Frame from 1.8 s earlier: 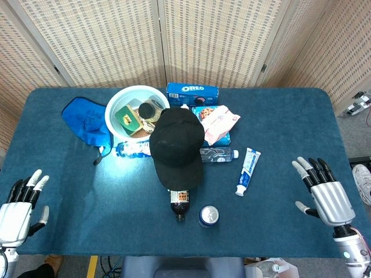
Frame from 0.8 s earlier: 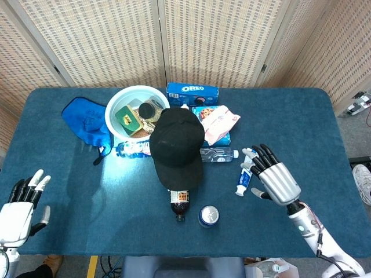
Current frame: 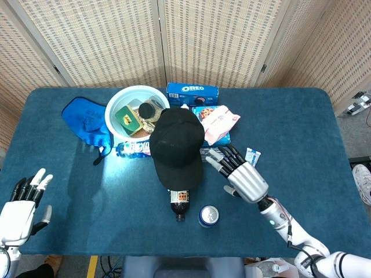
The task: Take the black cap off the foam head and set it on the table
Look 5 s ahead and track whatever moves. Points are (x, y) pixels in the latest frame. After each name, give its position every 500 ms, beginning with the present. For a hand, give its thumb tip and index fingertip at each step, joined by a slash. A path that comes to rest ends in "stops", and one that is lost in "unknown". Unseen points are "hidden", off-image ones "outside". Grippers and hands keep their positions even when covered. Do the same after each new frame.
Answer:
black baseball cap: (177, 148) (177, 148) (177, 148) (178, 148) (179, 146) (179, 141) (177, 136) (175, 130) (172, 127) (167, 118) (170, 103)
right robot hand: (225, 187)/(206, 158) (212, 189)/(188, 164) (192, 185)/(172, 169) (184, 182)/(168, 167) (182, 177)/(176, 171) (182, 170)/(179, 164) (180, 158)/(176, 152) (179, 146)/(174, 140) (179, 136)/(175, 130) (182, 118)/(179, 111) (193, 95)/(192, 87)

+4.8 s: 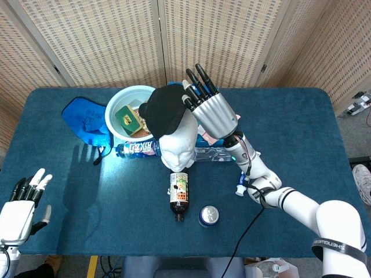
black baseball cap: (165, 111) (178, 92) (213, 83) (223, 96) (220, 105) (229, 123) (236, 132) (242, 138) (245, 143) stops
right robot hand: (185, 105)/(184, 97) (205, 81)/(205, 72) (233, 72)/(234, 64) (240, 80)/(241, 72) (235, 92)/(235, 84) (241, 120)/(242, 113) (248, 139)/(248, 130) (252, 149)/(249, 135) (255, 162)/(249, 149) (269, 178)/(258, 153) (295, 191)/(282, 155)

